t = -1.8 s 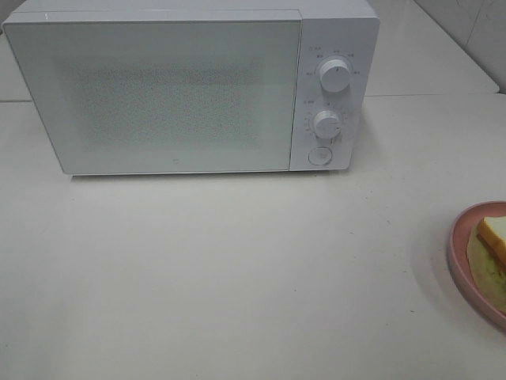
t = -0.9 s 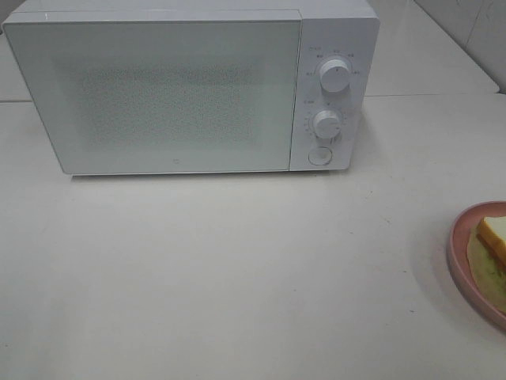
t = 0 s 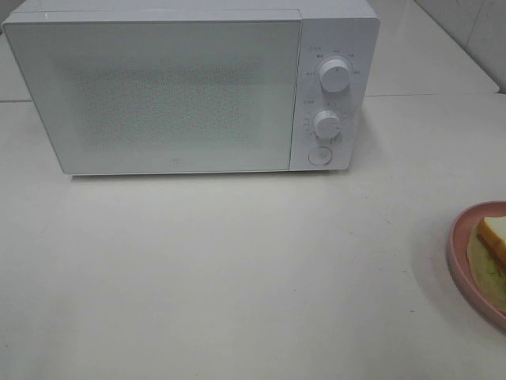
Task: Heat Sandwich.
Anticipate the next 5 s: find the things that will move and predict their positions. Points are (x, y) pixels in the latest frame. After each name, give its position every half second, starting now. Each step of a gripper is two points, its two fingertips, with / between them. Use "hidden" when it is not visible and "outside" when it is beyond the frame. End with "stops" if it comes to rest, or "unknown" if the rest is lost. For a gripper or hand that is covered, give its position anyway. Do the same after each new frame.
black robot gripper: outside outside (489, 92)/(495, 89) (444, 103)/(450, 99) (377, 133)/(384, 129) (340, 161)/(346, 158) (333, 174)/(339, 173) (336, 170)/(341, 175) (345, 176)/(349, 183) (342, 176)/(344, 183) (335, 174)/(337, 181)

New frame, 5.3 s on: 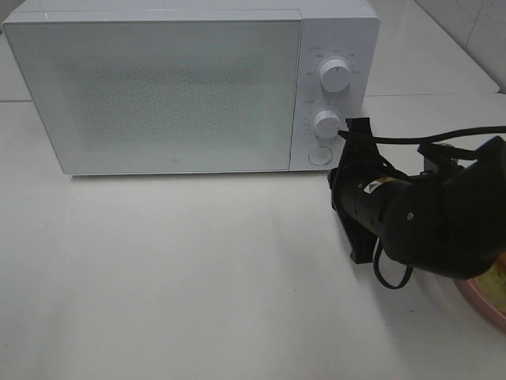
white microwave door: (161, 96) (161, 96) (161, 96) (161, 96) (161, 97) (151, 113) (112, 162) (77, 187) (73, 190) stops
black robot gripper: (331, 173)/(333, 180) (325, 158)/(326, 164) (322, 154)/(323, 161) (321, 154)/(322, 160) (319, 152)/(320, 159) (318, 151)/(318, 157) (317, 151)/(318, 158) (317, 152)/(318, 158) (316, 157)/(317, 164) (314, 163)/(317, 170) (315, 184)/(321, 189)

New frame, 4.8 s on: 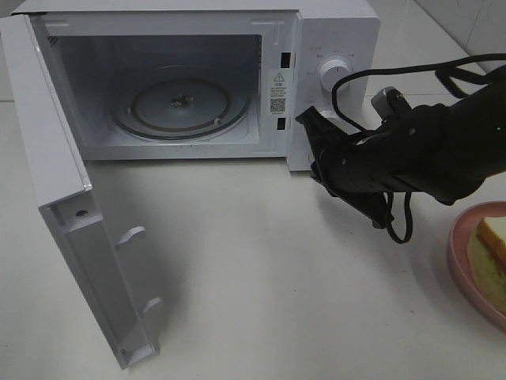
black robot gripper: (313, 167)/(316, 174) (318, 209)/(327, 211) (345, 251)/(361, 248) (362, 262)/(397, 251) (401, 262)/(446, 245) (433, 264)/(481, 245) (429, 278)/(496, 254) (422, 293)/(492, 272) (420, 302)/(485, 280) (443, 299)/(476, 284) (461, 293)/(475, 283)

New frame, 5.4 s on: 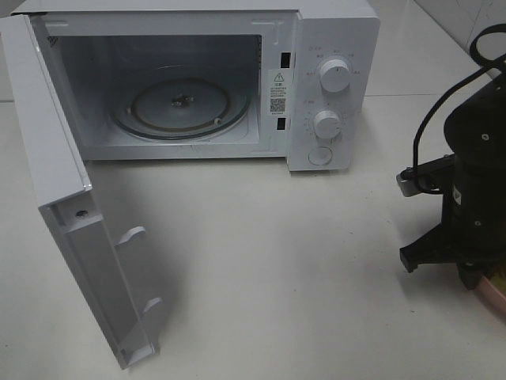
pink plate with sandwich: (504, 252) (504, 234) (504, 224) (488, 221) (443, 214) (387, 209) (346, 203) (299, 196) (282, 189) (282, 188) (280, 183)
black robot gripper: (470, 288)/(479, 279) (478, 279)/(487, 269) (479, 273)/(487, 262) (471, 271)/(476, 254) (450, 255)/(454, 234) (415, 241)/(418, 220) (385, 230)/(387, 210) (349, 220)/(349, 201) (338, 212)/(338, 196) (346, 207)/(346, 192) (349, 199)/(349, 184)

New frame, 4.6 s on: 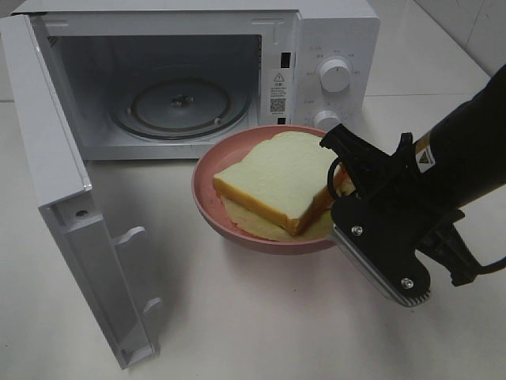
pink plate with sandwich: (282, 188) (279, 182) (255, 172) (233, 158) (213, 149) (196, 139) (182, 127) (178, 108) (173, 101) (171, 96) (169, 92)
black robot gripper: (348, 206)/(348, 191) (349, 197)/(349, 182) (322, 185)/(322, 170) (295, 169)/(295, 155) (271, 159)/(271, 145) (251, 149)/(251, 136) (234, 137)/(234, 124) (225, 117)/(225, 106) (215, 110)/(215, 99) (207, 108)/(209, 96) (200, 107)/(204, 93)

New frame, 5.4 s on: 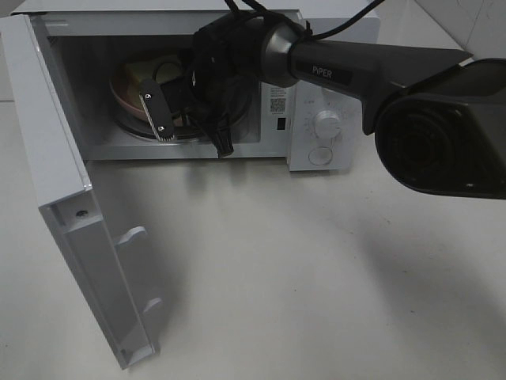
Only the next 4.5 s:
black robot gripper: (194, 105)/(200, 91) (209, 125)/(209, 89) (224, 145)/(218, 87) (240, 165)/(227, 85) (258, 164)/(251, 78) (282, 168)/(285, 86) (332, 192)/(355, 157) (383, 215)/(425, 229) (465, 252)/(493, 257) outside

